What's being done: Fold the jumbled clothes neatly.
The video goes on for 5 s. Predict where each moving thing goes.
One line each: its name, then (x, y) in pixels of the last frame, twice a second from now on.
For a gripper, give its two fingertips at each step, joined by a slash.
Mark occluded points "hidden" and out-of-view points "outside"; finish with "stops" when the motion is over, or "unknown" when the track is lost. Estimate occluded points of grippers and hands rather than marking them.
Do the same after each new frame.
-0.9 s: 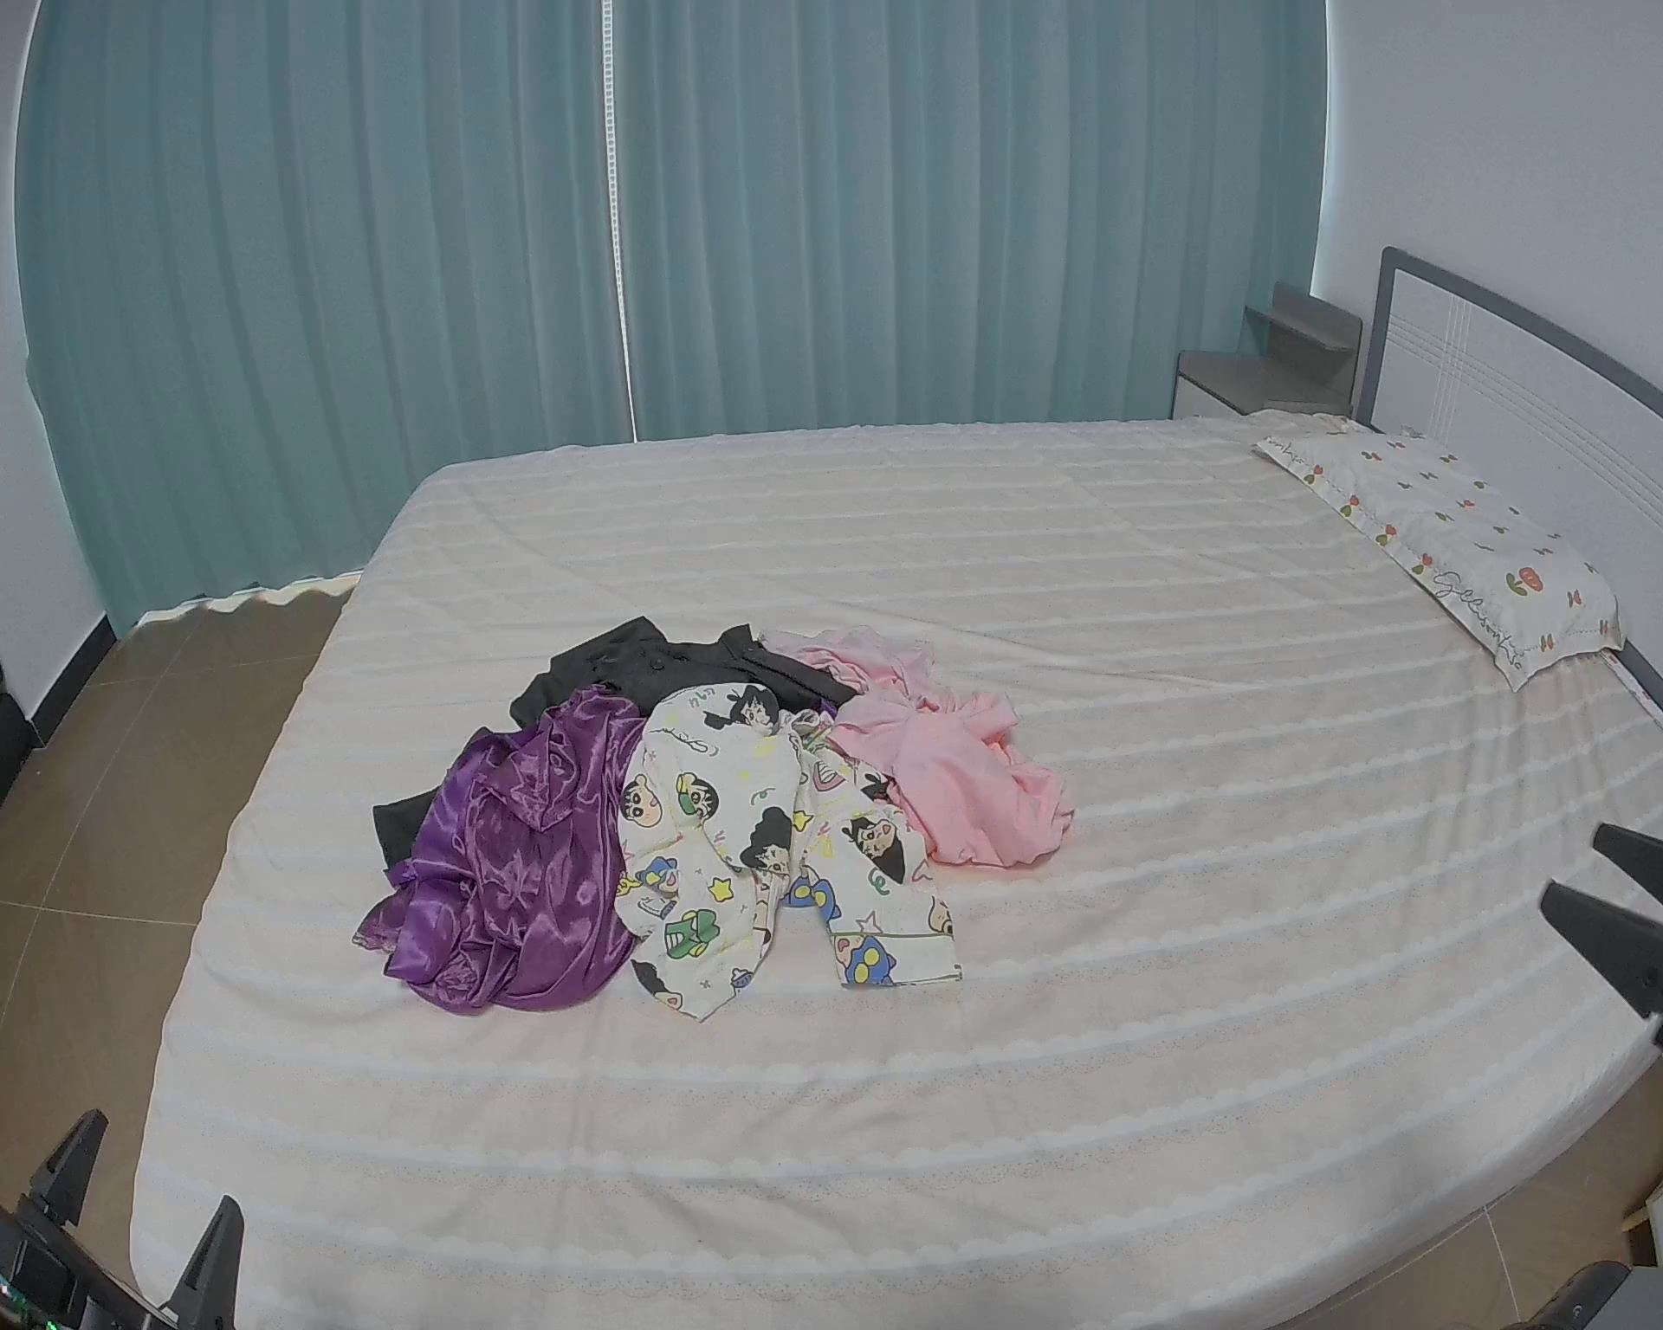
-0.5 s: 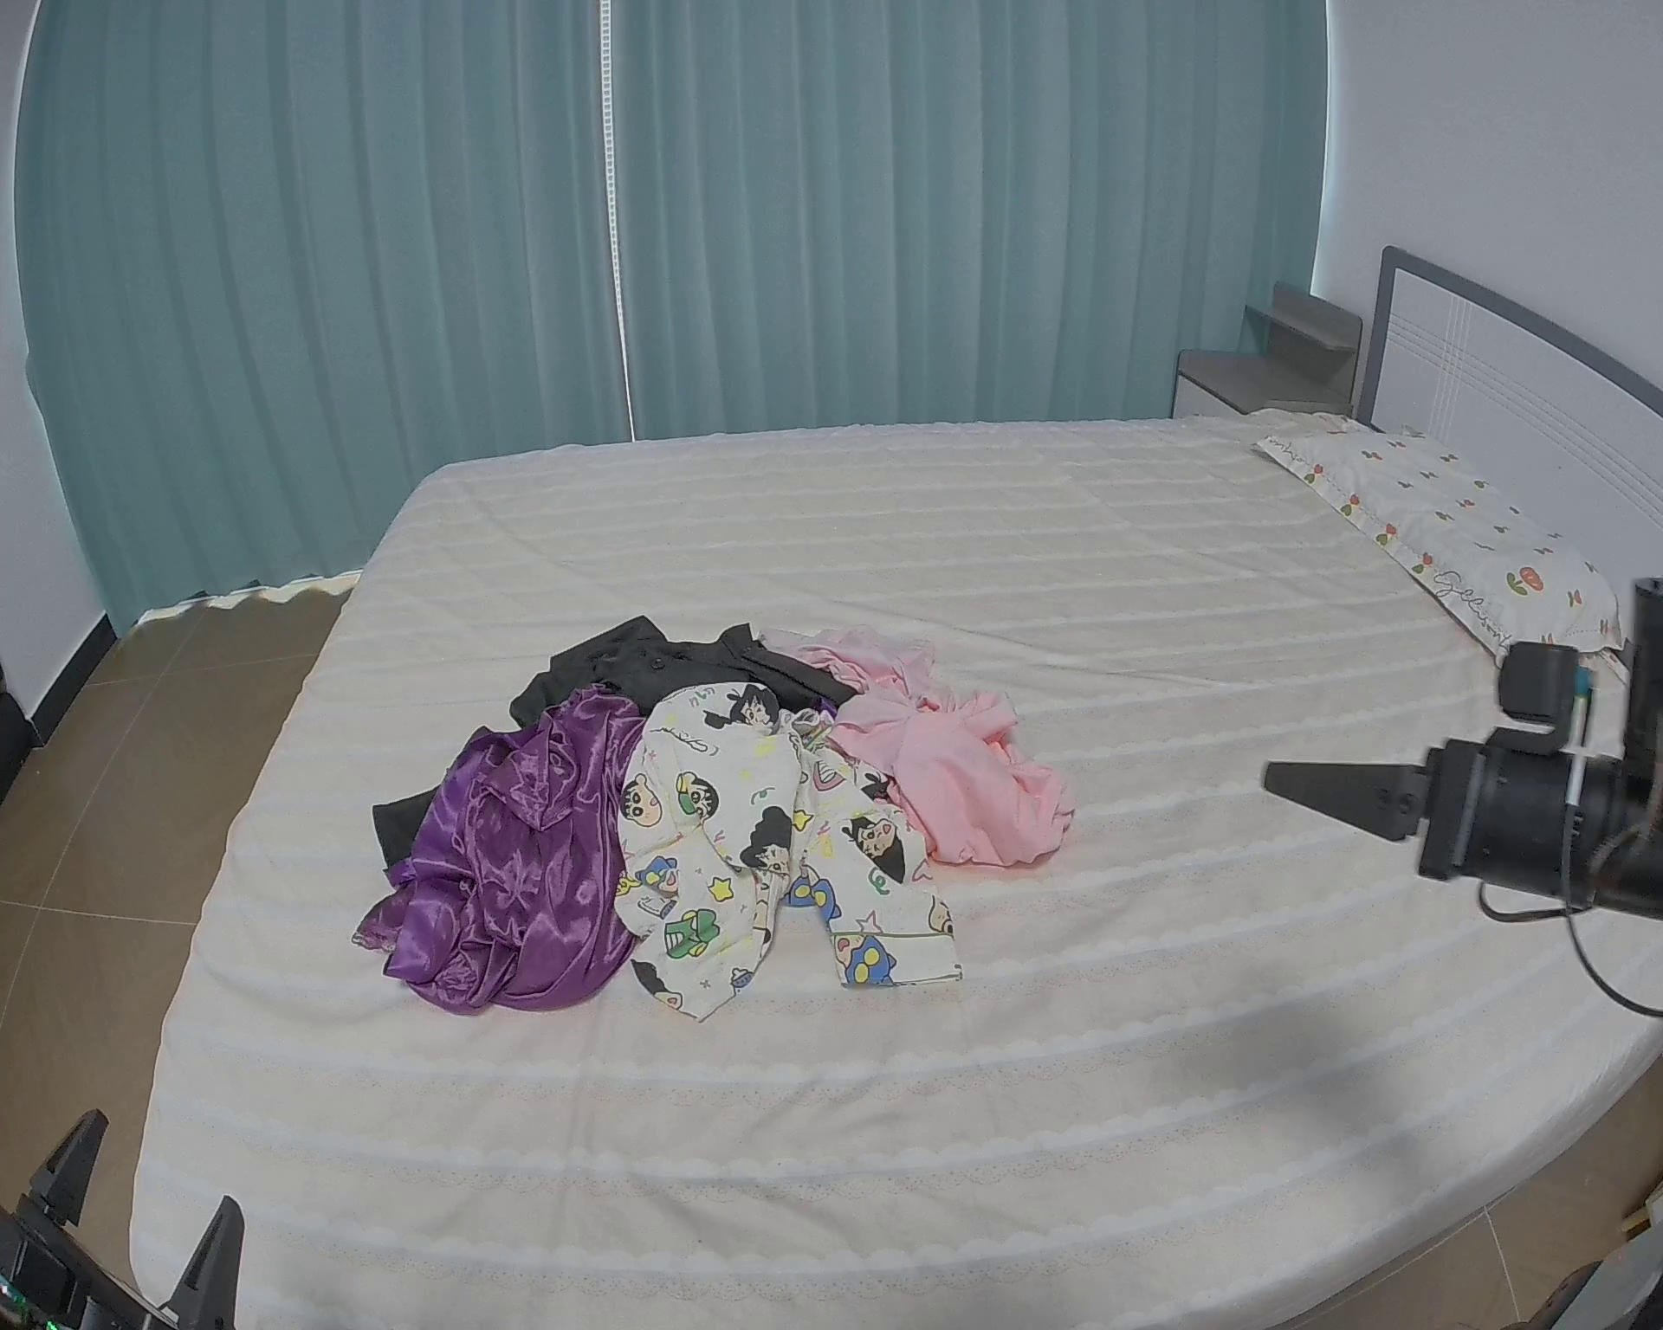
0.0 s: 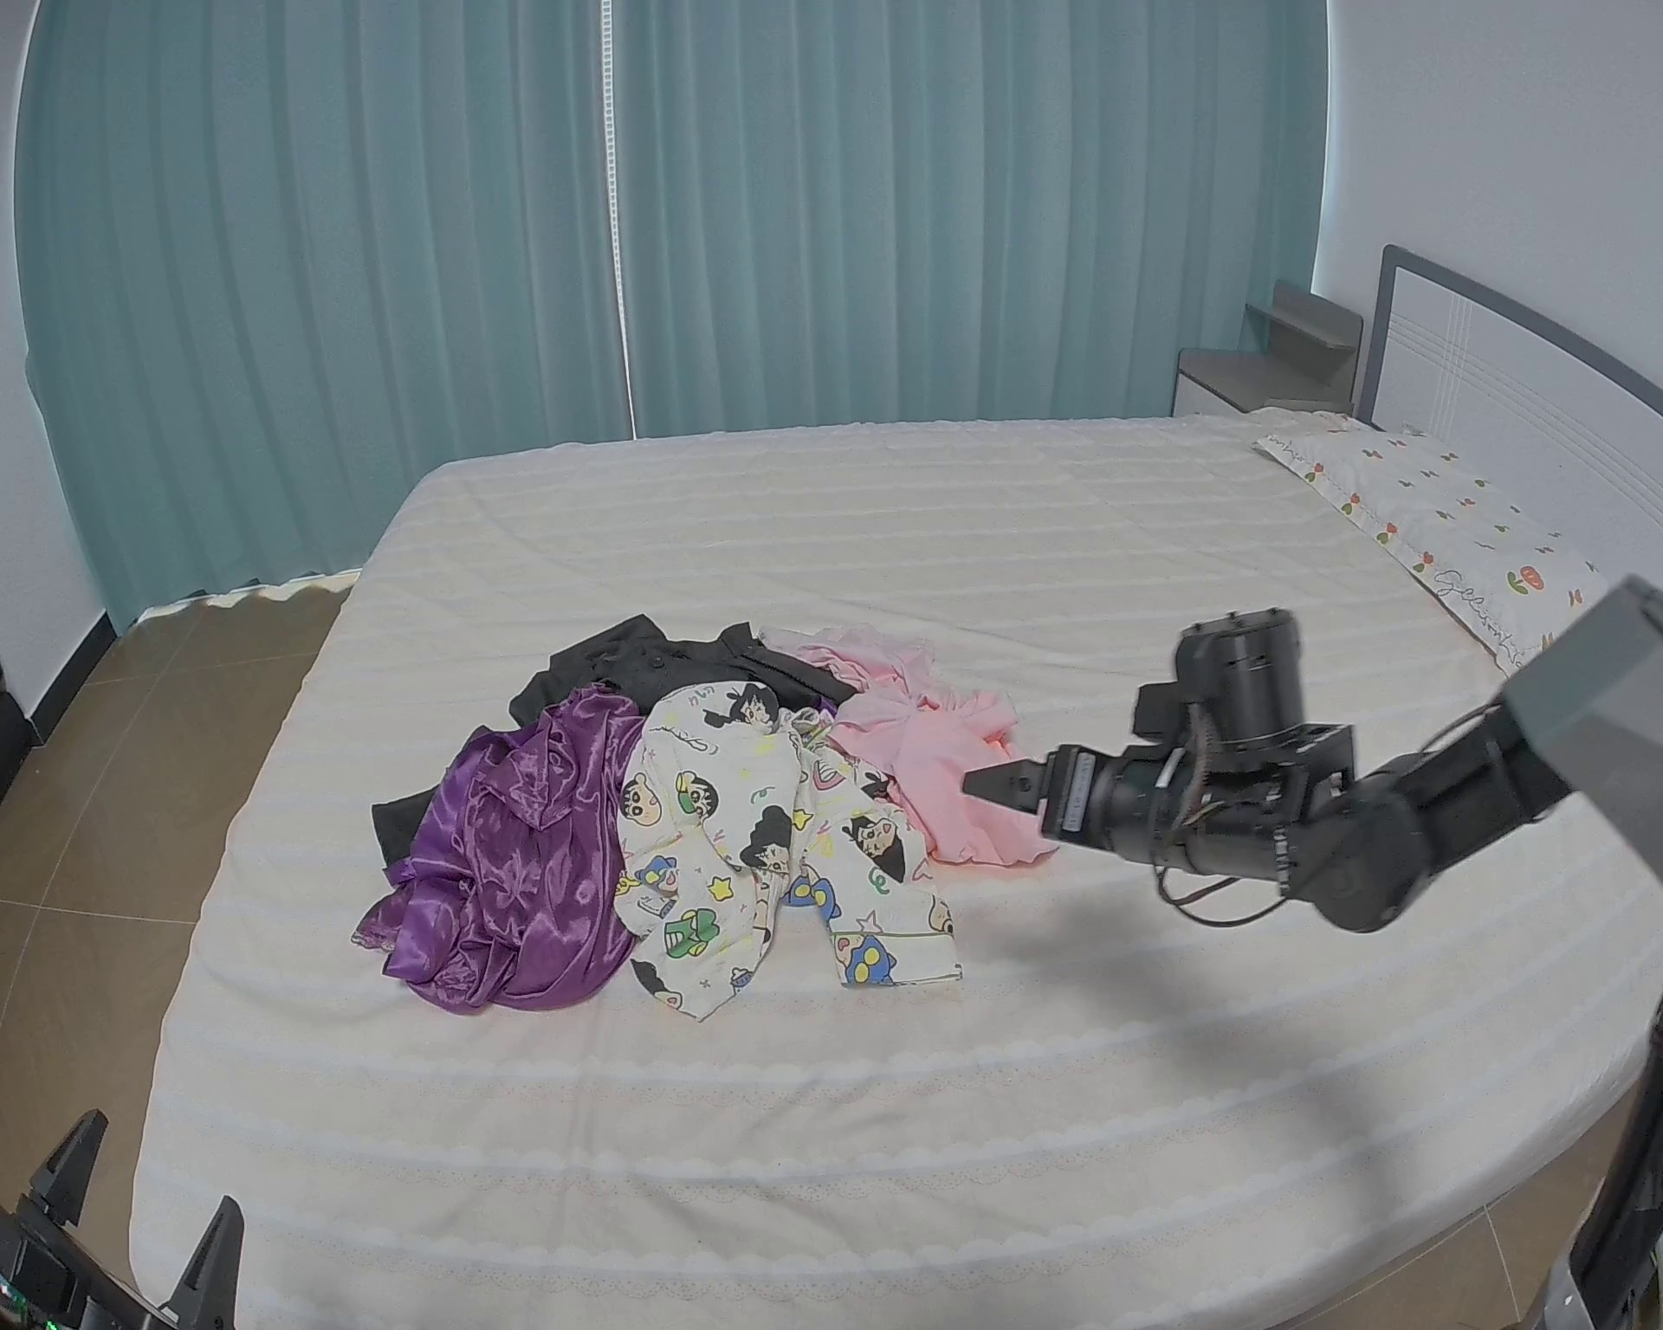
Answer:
white cartoon-print shirt: (769, 844) (769, 844) (769, 844) (769, 844) (768, 841) (771, 845) (806, 864) (860, 889) (881, 877) (883, 852) (877, 834)
robot's left gripper: (104, 1116)/(228, 1199) (104, 1116)/(228, 1199) (104, 1116)/(228, 1199) (104, 1116)/(228, 1199) (104, 1116)/(228, 1199) (104, 1116)/(228, 1199) (100, 1111)/(227, 1198) (71, 952)/(187, 1087) (367, 876)/(487, 1007) (646, 947)/(756, 1049) (710, 959)/(821, 1033)
robot's right gripper: (949, 787)/(1057, 817) (857, 869)/(964, 891) (828, 903)/(937, 918) (853, 930)/(911, 935) (901, 940)/(907, 940) (950, 967)/(958, 968) (1002, 957)/(1010, 956) (1055, 841)/(1062, 840) (1006, 688)/(1014, 688) (937, 573)/(946, 576) (903, 498)/(912, 502)

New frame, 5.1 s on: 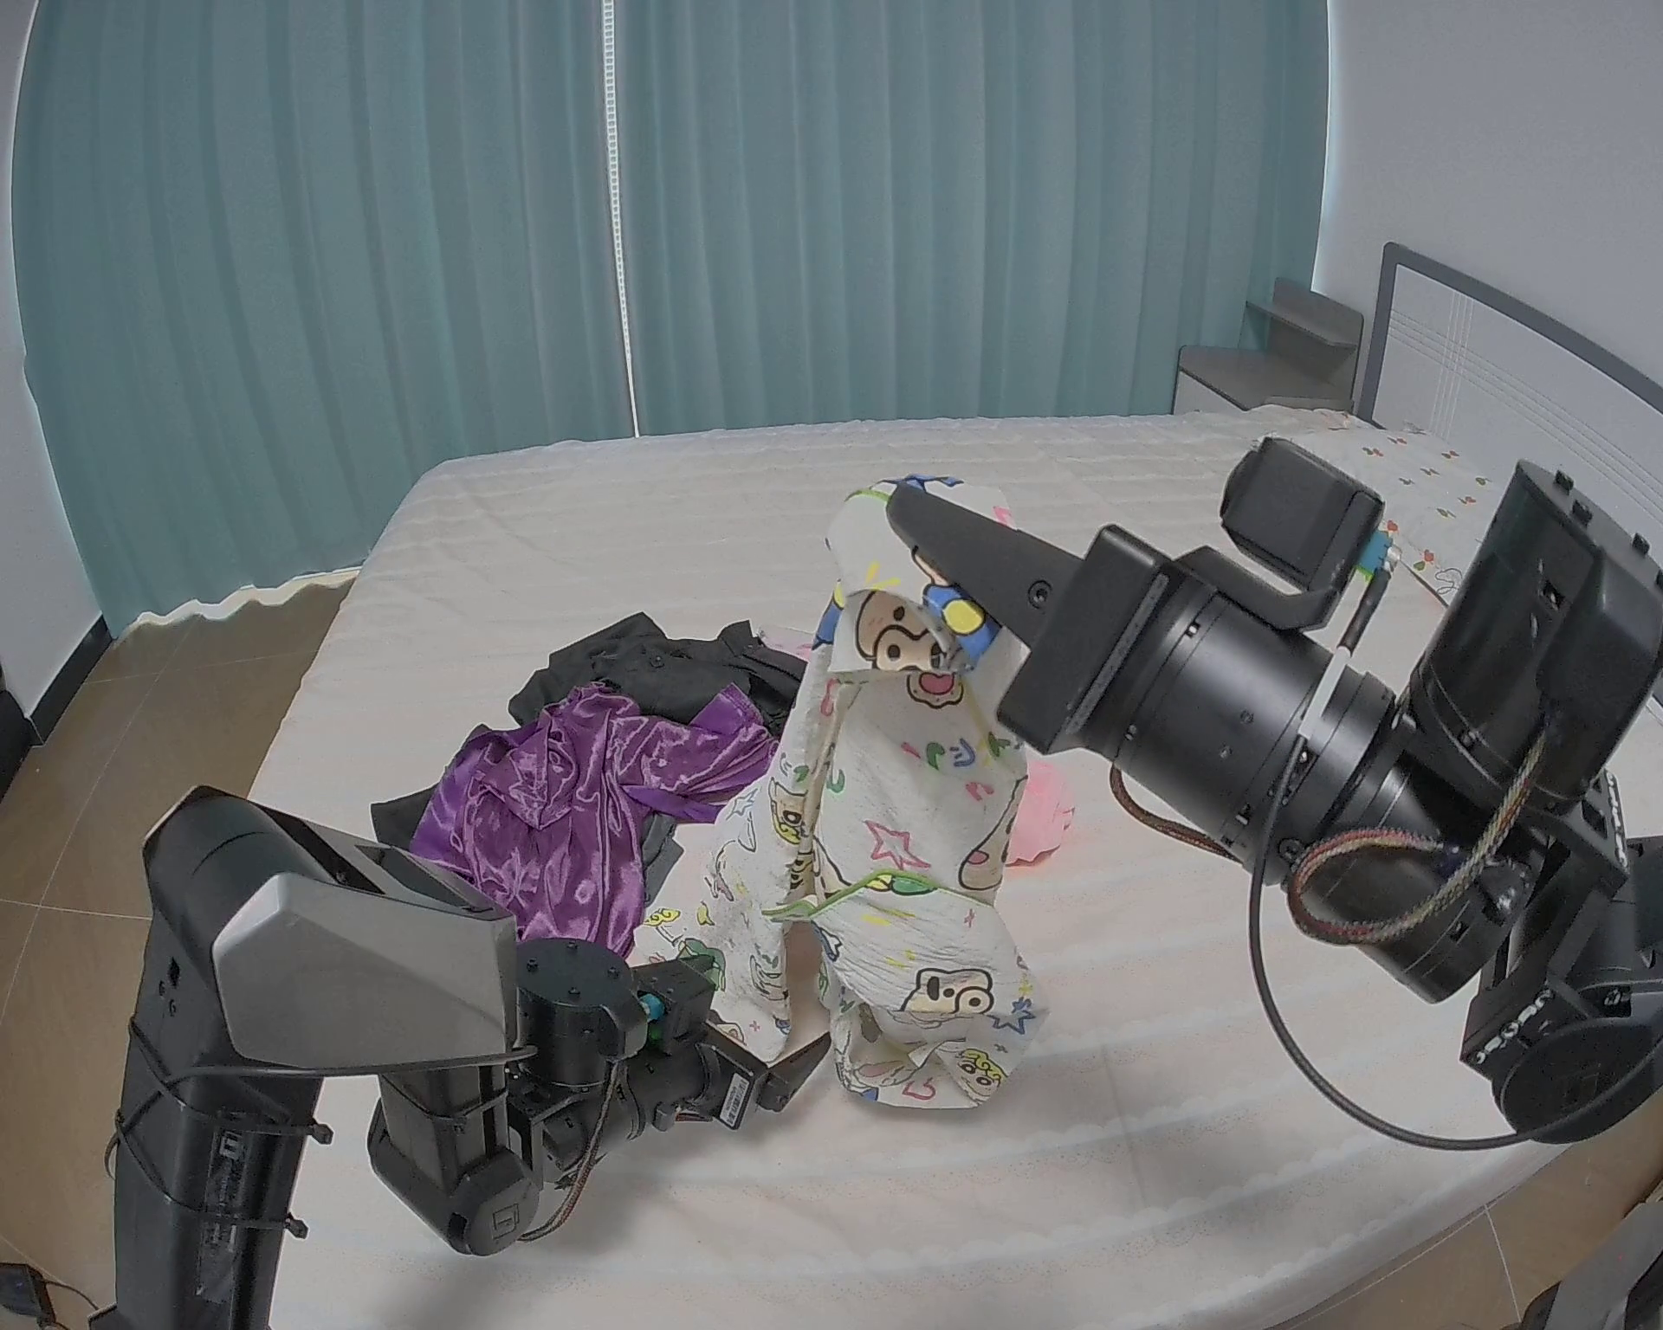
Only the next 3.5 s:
white cartoon-print shirt: (876, 831) (880, 831) (876, 838) (889, 834) (916, 852) (930, 793) (933, 682) (935, 616)
robot's left gripper: (703, 964)/(814, 1034) (676, 959)/(788, 1021) (704, 932)/(821, 983) (688, 934)/(803, 981) (729, 974)/(742, 979) (634, 912)/(640, 913) (544, 611)/(551, 611) (442, 318)/(449, 315)
robot's right gripper: (904, 496)/(913, 500) (915, 491)/(923, 495) (901, 513)/(910, 516) (928, 495)/(936, 499) (956, 510)/(964, 514) (1168, 551)/(1174, 554) (1292, 426)/(1298, 431) (1330, 265)/(1335, 272)

